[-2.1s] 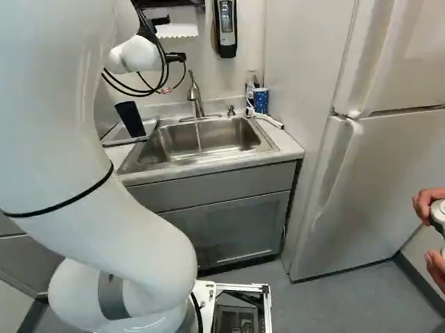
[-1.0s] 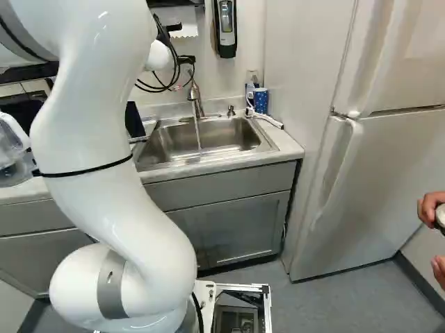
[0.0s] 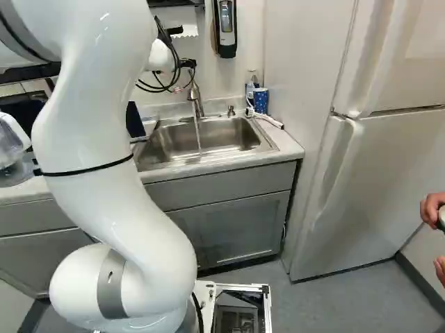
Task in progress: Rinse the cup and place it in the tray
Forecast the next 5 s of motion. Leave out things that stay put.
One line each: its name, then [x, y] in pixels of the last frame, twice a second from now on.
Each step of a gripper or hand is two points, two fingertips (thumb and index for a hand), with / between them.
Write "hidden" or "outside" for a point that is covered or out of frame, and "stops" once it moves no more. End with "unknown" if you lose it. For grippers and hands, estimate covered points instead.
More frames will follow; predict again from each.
hand on the right: [439, 257]/[435, 262] [437, 257]/[433, 262] [437, 257]/[432, 264] [436, 258]/[432, 264] [435, 258]/[432, 264] [433, 255]/[431, 263] [431, 252]/[429, 262] [432, 251]/[430, 260] [434, 252]/[431, 260] [432, 253]/[430, 261] [430, 253]/[428, 262]

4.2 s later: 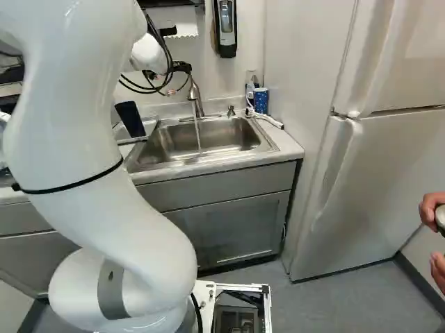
silver game controller: [444, 225] [443, 226] [443, 227] [442, 228] [443, 226] [443, 225] [443, 227] [443, 230] [443, 232] [442, 235] [442, 237]
robot gripper: [157, 72]/[191, 70] [158, 70]/[191, 68] [159, 68]/[192, 66] [159, 68]/[192, 65] [160, 70]/[193, 68] [160, 74]/[194, 72] [156, 75]/[190, 73] [149, 75]/[184, 73] [142, 77]/[180, 75] [140, 88]/[180, 86] [141, 96]/[184, 95]
hand on the left: [444, 203]/[436, 231] [444, 202]/[432, 230] [443, 202]/[429, 228] [442, 202]/[427, 228] [443, 200]/[428, 226] [443, 200]/[428, 226] [444, 202]/[429, 228] [444, 204]/[430, 230] [444, 205]/[430, 232] stops
hand on the right: [434, 253]/[431, 261] [431, 253]/[429, 262] [429, 253]/[427, 262] [427, 253]/[426, 263] [427, 248]/[426, 260] [427, 247]/[426, 259] [428, 249]/[426, 261] [429, 253]/[426, 265] [429, 257]/[426, 268] [426, 258]/[424, 271] [424, 260]/[423, 274]

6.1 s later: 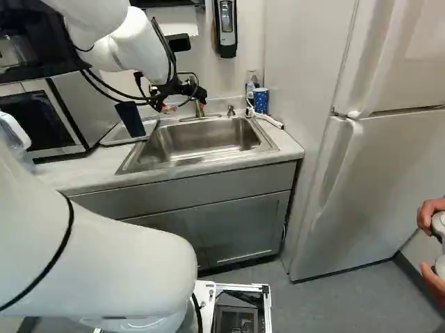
metal faucet handle: [193, 81] [193, 81] [193, 81] [197, 80] [200, 78] [204, 77] [207, 76] stops
silver game controller: [442, 239] [444, 241] [444, 240] [430, 219] [416, 198] [402, 178] [382, 162] [378, 170] [381, 180] [383, 188] [382, 192]
robot gripper: [159, 103]/[204, 104] [159, 103]/[204, 104] [159, 103]/[204, 104] [159, 103]/[204, 104] [159, 103]/[204, 104] [159, 103]/[204, 104] [159, 103]/[204, 104] [159, 103]/[204, 104] [159, 104]/[204, 105] [161, 108]/[206, 109] [163, 116]/[209, 116]
hand on the left: [444, 210]/[429, 234] [444, 213]/[435, 238] [444, 211]/[436, 236] [428, 194]/[417, 217] [411, 178]/[398, 199] [394, 161]/[380, 180] [371, 149]/[363, 165] [366, 160]/[361, 173] [368, 172]/[364, 184] [370, 179]/[366, 190] [370, 181]/[369, 189]
hand on the right: [423, 264]/[424, 276] [432, 268]/[432, 279] [436, 265]/[435, 276] [428, 234]/[415, 250] [420, 204]/[395, 223] [412, 173]/[375, 196] [389, 156]/[358, 178] [381, 164]/[359, 188] [380, 175]/[366, 200] [387, 188]/[373, 210] [394, 202]/[378, 219]

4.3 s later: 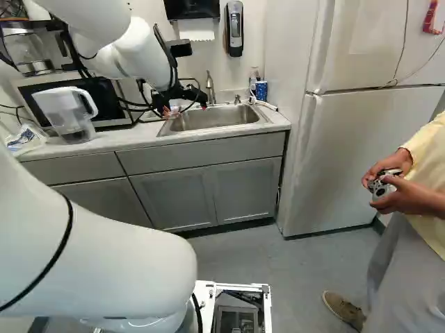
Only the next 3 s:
silver game controller: [383, 185] [383, 194] [380, 189] [378, 194] [382, 190] [393, 190] [399, 191]
robot gripper: [160, 105]/[204, 107] [162, 112]/[207, 112] [165, 122]/[211, 122] [167, 135]/[215, 134] [169, 146]/[219, 145] [170, 155]/[221, 153] [171, 160]/[222, 158]
hand on the left: [371, 176]/[366, 188] [370, 184]/[366, 193] [371, 176]/[372, 183] [369, 181]/[370, 189] [372, 176]/[373, 182] [381, 174]/[385, 183] [384, 175]/[390, 185]
hand on the right: [383, 179]/[371, 204] [394, 202]/[378, 219] outside [443, 264]/[444, 275] [439, 281]/[441, 294] [442, 292]/[441, 300] [442, 292]/[440, 300]

